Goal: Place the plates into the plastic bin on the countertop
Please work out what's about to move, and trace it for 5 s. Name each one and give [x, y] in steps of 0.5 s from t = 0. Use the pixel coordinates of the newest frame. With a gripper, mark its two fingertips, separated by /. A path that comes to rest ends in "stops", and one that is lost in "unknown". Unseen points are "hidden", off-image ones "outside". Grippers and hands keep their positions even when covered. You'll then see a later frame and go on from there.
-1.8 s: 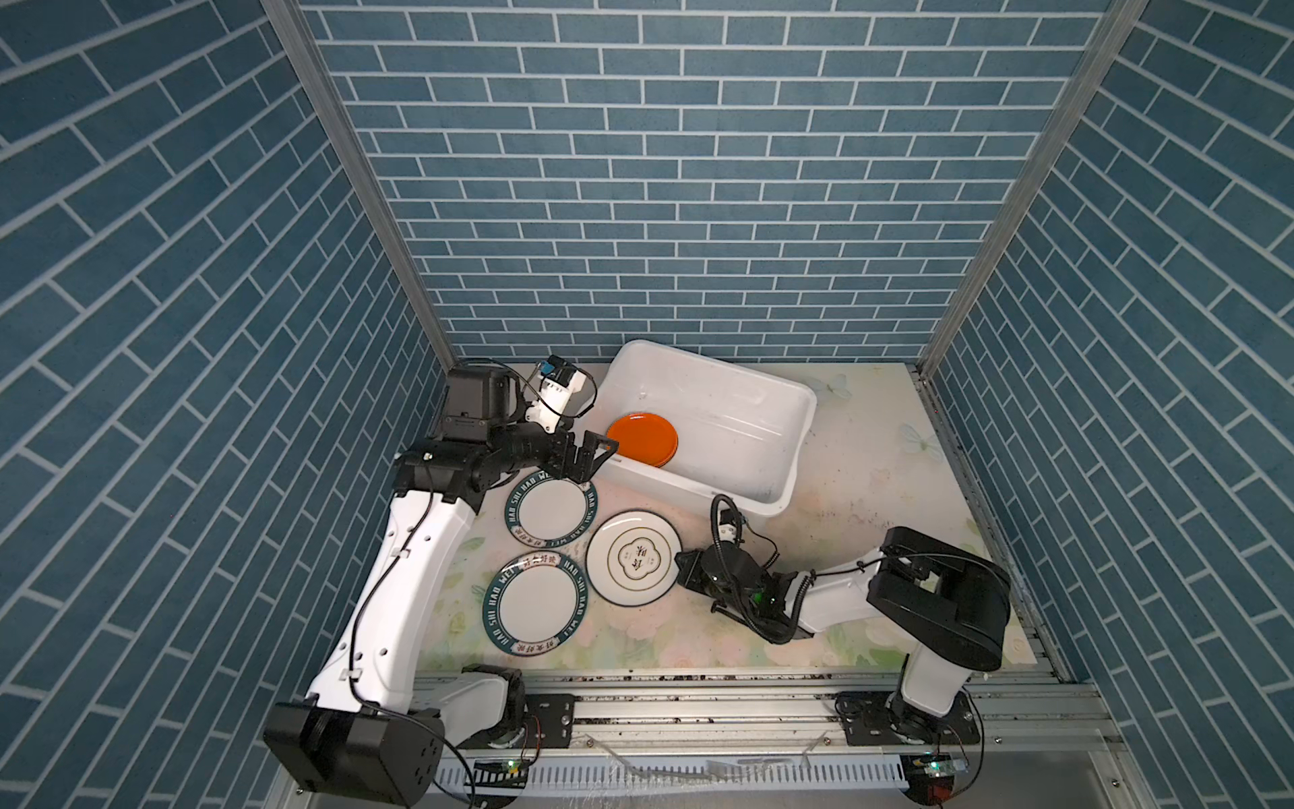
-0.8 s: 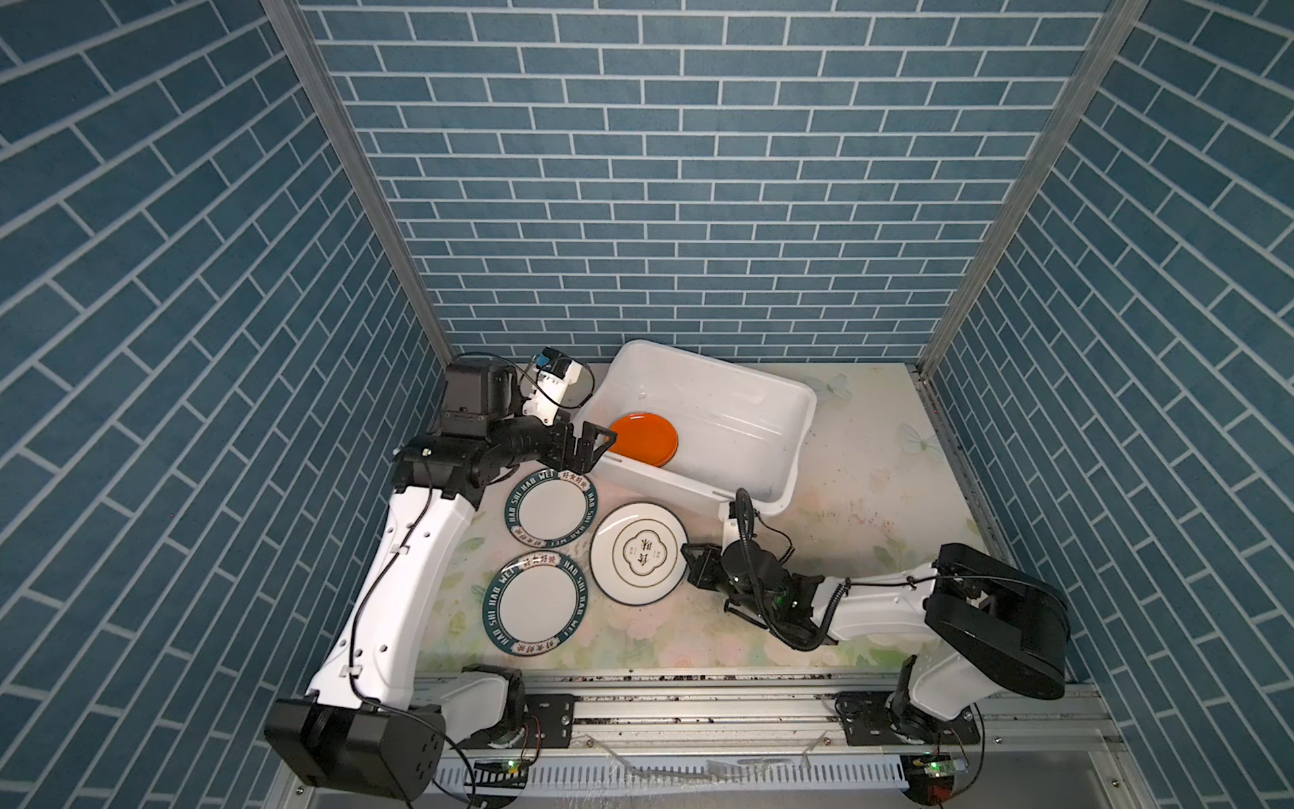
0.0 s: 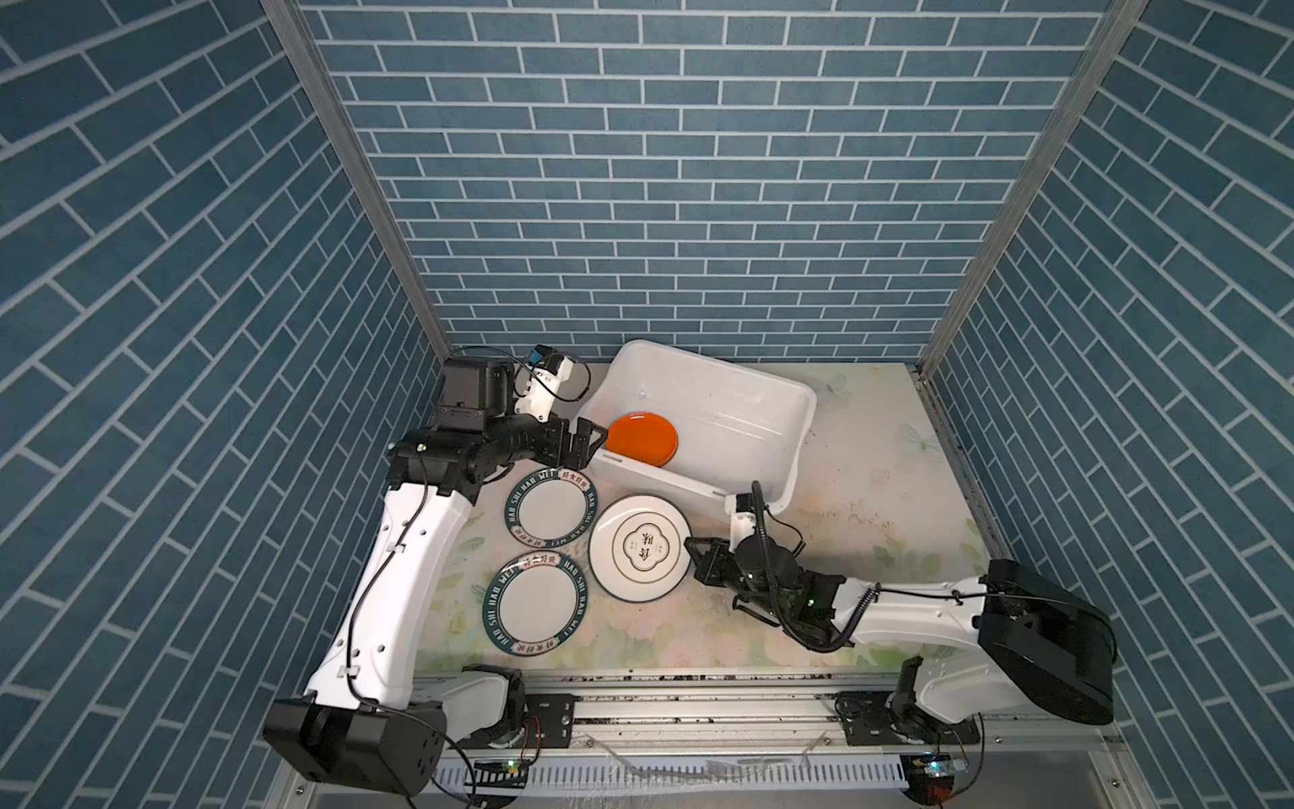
white plate with flower emblem: [641, 548] [649, 547] [655, 531] [676, 512] [695, 496] [701, 493] [699, 492] [695, 491] [693, 488] [690, 487] [684, 467]
robot's left gripper: [558, 418]/[606, 433] [560, 425]/[607, 437] [574, 443]/[614, 453] [597, 467]/[629, 472] [620, 479]/[643, 478] [639, 484]/[653, 482] [642, 484]/[653, 481] [647, 484]/[652, 482] [648, 482]/[650, 482] [643, 481]/[645, 481] [638, 460]/[640, 460]
robot's right gripper: [687, 542]/[688, 542] [696, 540]/[696, 540] [703, 527]/[704, 527] [729, 504]/[730, 504] [747, 489]/[749, 489] [753, 489]/[755, 489] [751, 486]/[752, 486] [748, 485]/[749, 485] [747, 481]/[748, 481] [747, 476]/[753, 477] [780, 465]/[786, 467]

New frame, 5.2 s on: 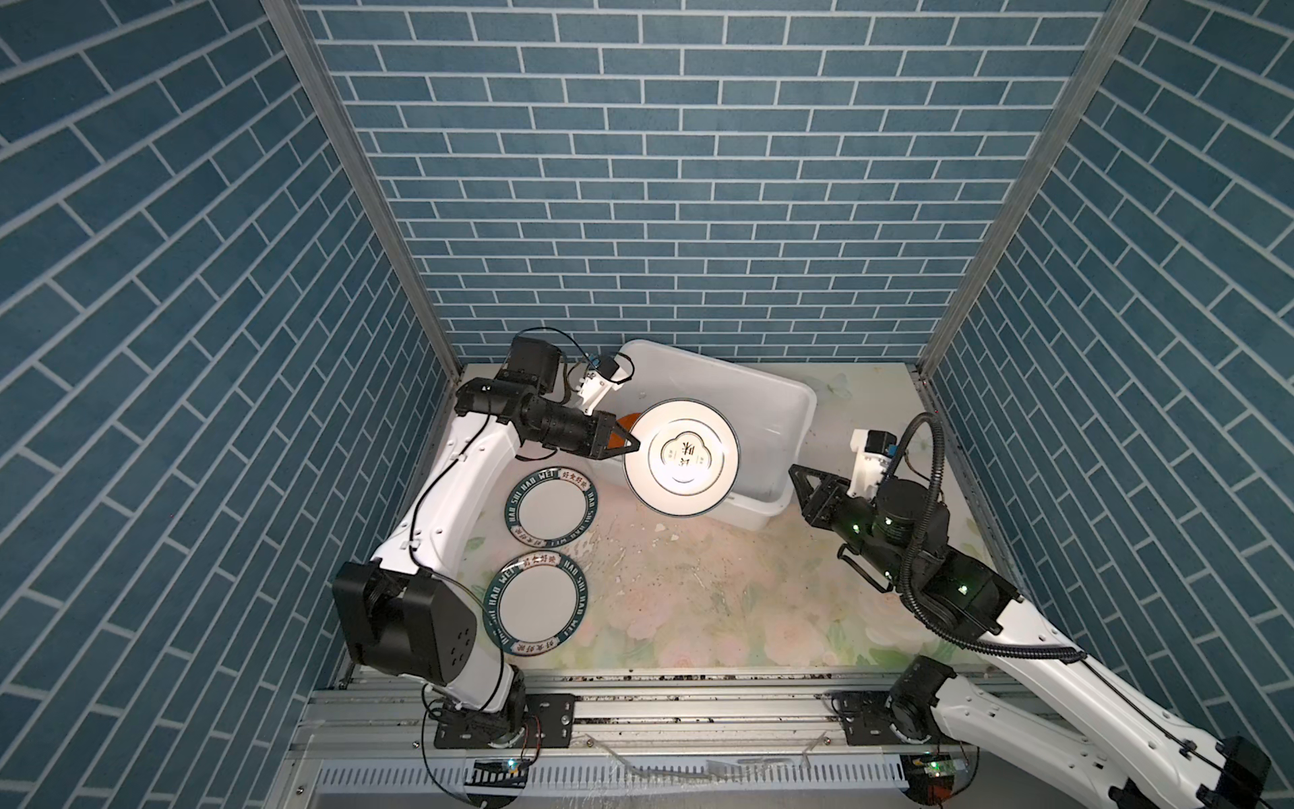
white plate with flower emblem: [681, 457] [706, 421] [710, 419] [725, 430] [725, 429] [729, 438] [736, 445] [740, 450] stops
robot's left gripper: [636, 446]/[638, 446] [663, 407]/[665, 407] [669, 404]/[672, 405] [692, 416]/[694, 416] [693, 411]/[695, 411] [696, 424]/[698, 425] [707, 433]/[709, 433] [708, 438]/[713, 440] [703, 439]/[716, 444] [698, 437]/[718, 445] [693, 418]/[717, 432]
robot's right gripper: [793, 467]/[799, 469] [807, 458]/[815, 461] [815, 458]/[823, 462] [828, 468]/[836, 474] [830, 470]/[838, 477] [834, 473]/[842, 480] [831, 473]/[838, 481] [829, 479]/[836, 487] [830, 478]/[837, 485] [828, 475]/[835, 483] [822, 469]/[830, 477]

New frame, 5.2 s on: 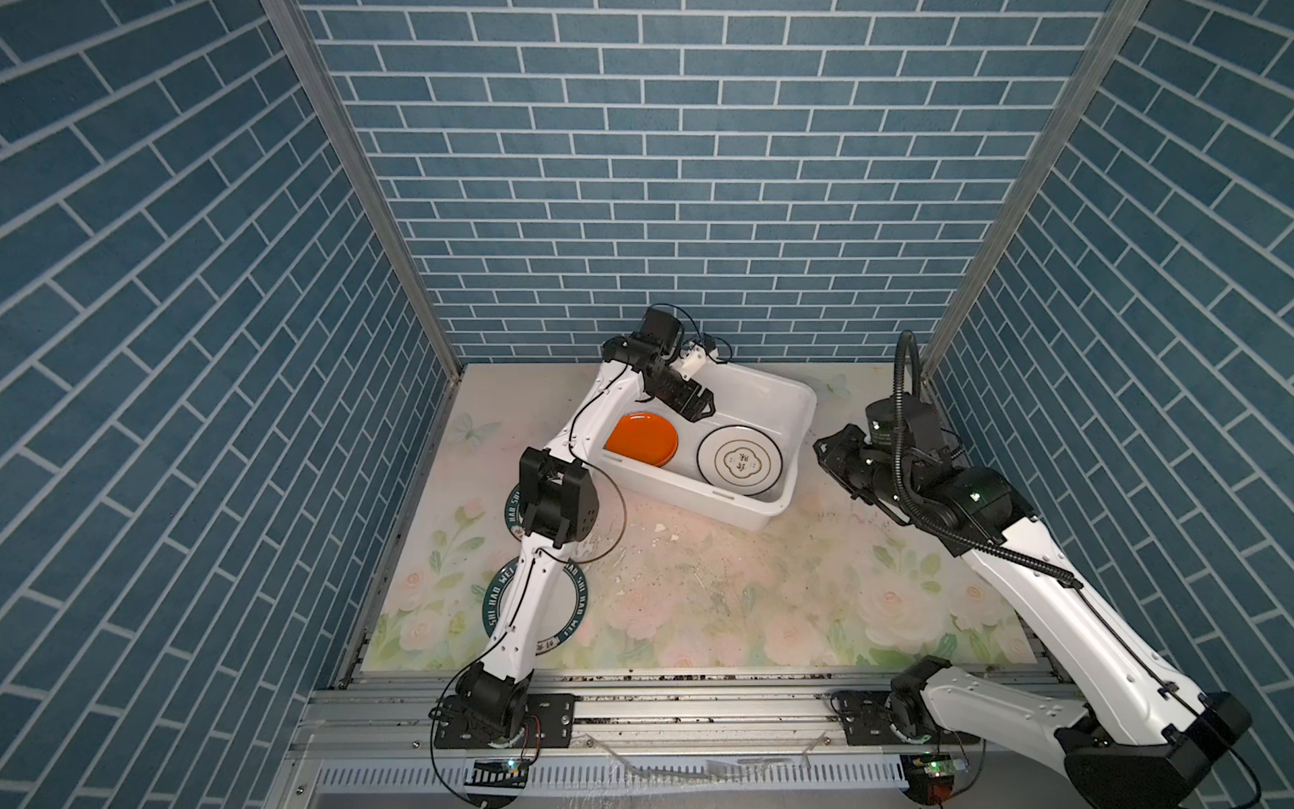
robot's left gripper: [683, 392]/[712, 412] [619, 330]/[656, 358] [518, 377]/[562, 390] [495, 437]/[537, 438] [497, 442]/[539, 442] [498, 443]/[540, 442] [498, 446]/[540, 445] [499, 446]/[541, 444] [500, 445]/[542, 443] [500, 445]/[542, 443] [496, 433]/[539, 433]
robot's right gripper: [818, 443]/[827, 452] [774, 395]/[786, 401] [685, 436]/[699, 438] [628, 537]/[642, 533] [597, 585]/[610, 581] [575, 589]/[588, 586] [576, 586]/[588, 583] [575, 584]/[585, 581] [574, 581]/[579, 580] [574, 577]/[575, 577] [582, 571]/[583, 571]

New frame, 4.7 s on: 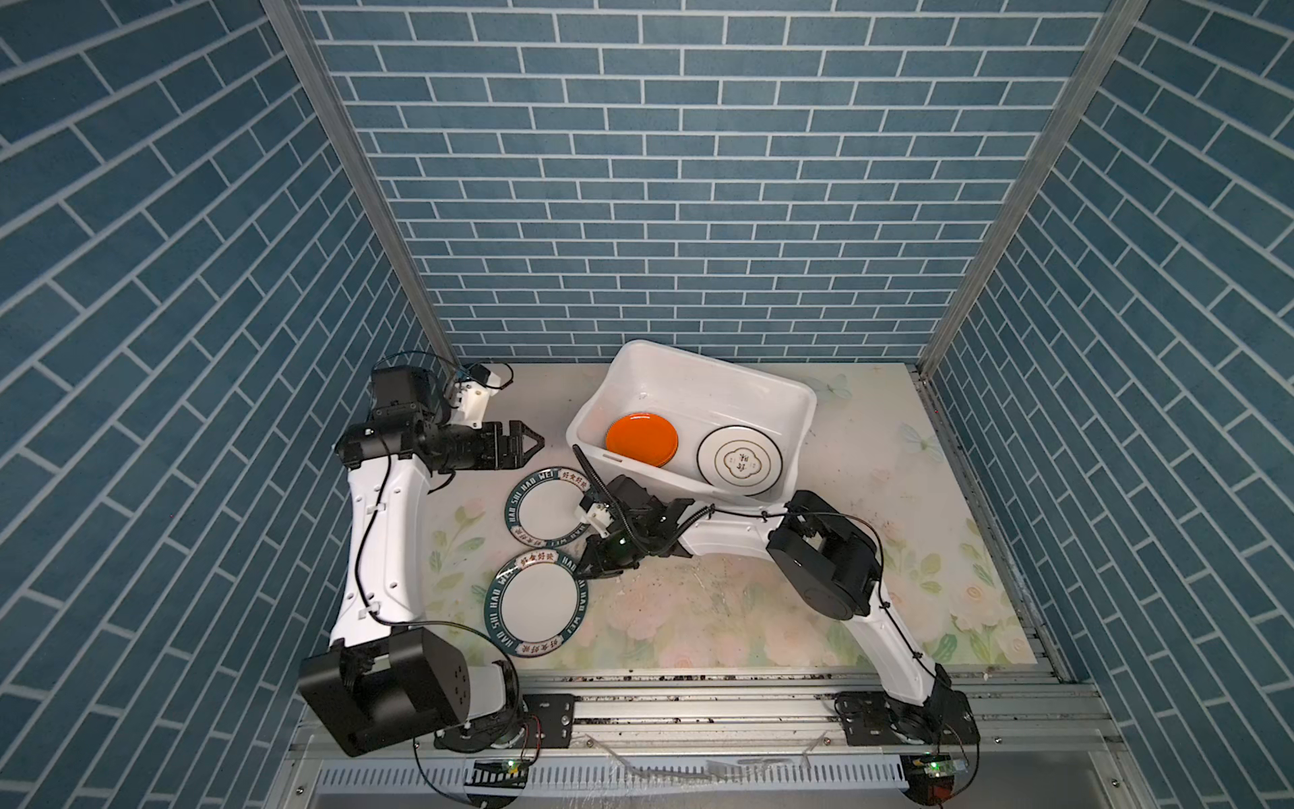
green-rimmed plate with lettering: [536, 601] [545, 582] [554, 563] [583, 534] [639, 489] [676, 461] [691, 436] stops
robot's left gripper: [500, 444]/[542, 442] [493, 427]/[536, 427] [482, 423]/[530, 425] [497, 413]/[542, 415] [562, 379]/[598, 387] [565, 395]/[597, 406] [601, 429]/[630, 441] [622, 431]/[647, 434] [636, 432]/[652, 431] stops
robot's right gripper: [575, 575]/[576, 575] [582, 560]/[583, 560] [588, 541]/[590, 541] [623, 512]/[624, 512] [684, 468]/[685, 468] [724, 453]/[725, 454] [741, 430]/[742, 430] stops

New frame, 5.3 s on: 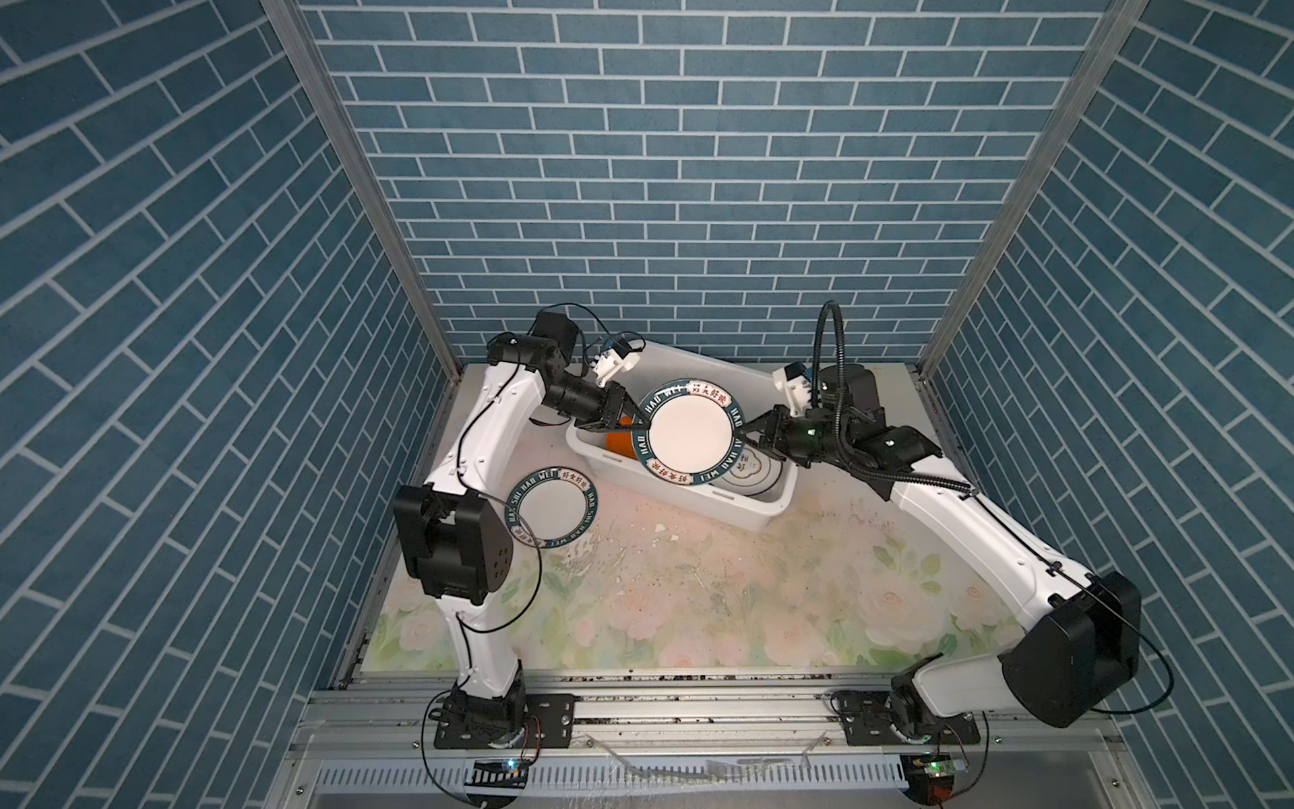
green-rimmed plate with lettering: [687, 433] [684, 423] [681, 413] [682, 407] [703, 411] [722, 424] [730, 438] [732, 443] stops
robot's left gripper: [644, 427]/[650, 426] [645, 424]/[647, 423] [639, 406]/[641, 406] [643, 398]/[645, 398] [673, 393]/[676, 393] [687, 412]/[689, 412] [698, 428]/[700, 428] [701, 429]/[704, 429] [706, 432]/[708, 432] stops
robot's right gripper: [735, 432]/[736, 433] [733, 432]/[736, 434] [740, 425]/[749, 431] [786, 420]/[794, 427] [819, 444]/[829, 453] [823, 455]/[833, 464] [822, 458]/[831, 467] stops

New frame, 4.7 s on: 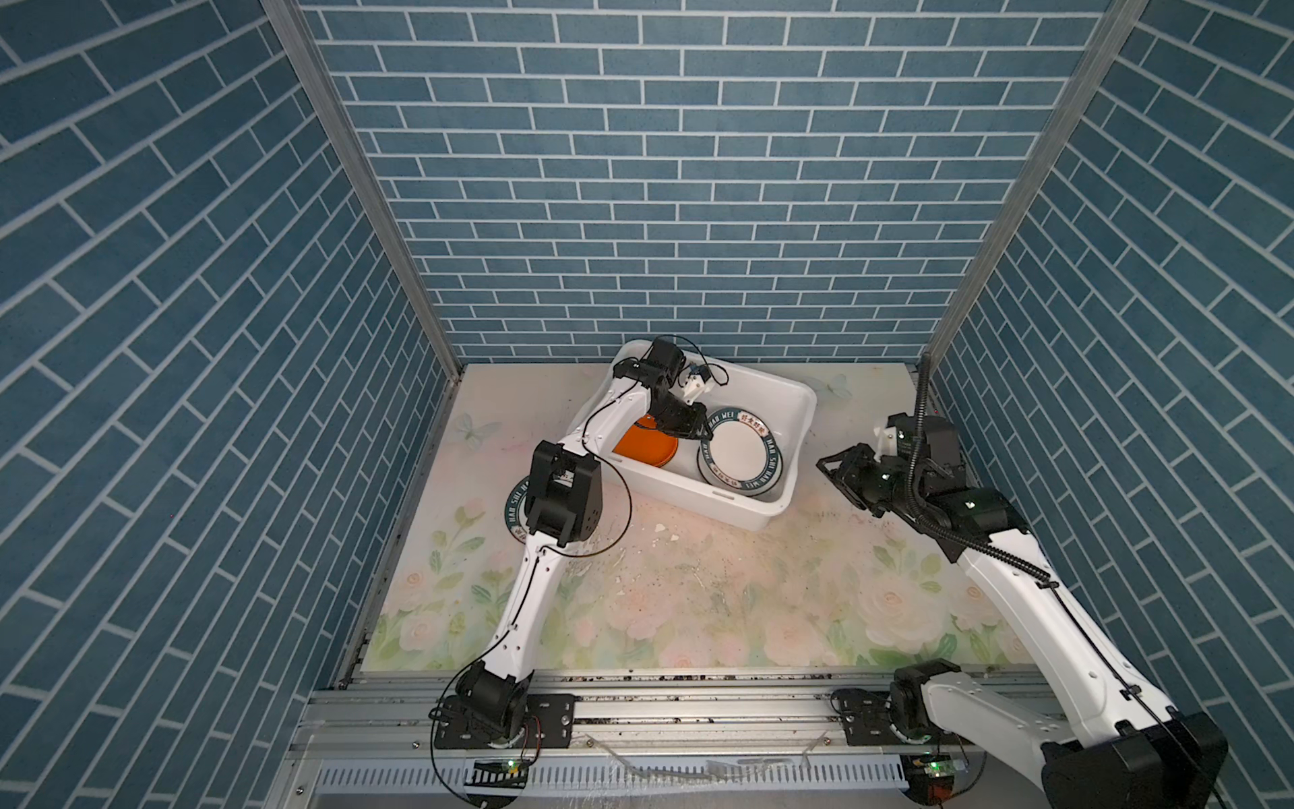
robot's left gripper: [706, 436]/[712, 437] [706, 436]/[715, 438] [702, 436]/[718, 439] [700, 439]/[722, 443] [700, 440]/[725, 446] [698, 440]/[728, 447] [698, 433]/[728, 443] [671, 379]/[704, 401] [507, 378]/[550, 387] [494, 454]/[530, 448] [494, 488]/[522, 480]
robot's right gripper: [820, 462]/[829, 472] [819, 466]/[828, 476] [819, 471]/[828, 480] [819, 471]/[828, 481] [818, 475]/[827, 485] [819, 474]/[828, 484] [819, 474]/[828, 484] [836, 431]/[846, 439] [809, 367]/[819, 374] [731, 422]/[740, 425] [723, 488]/[730, 488]

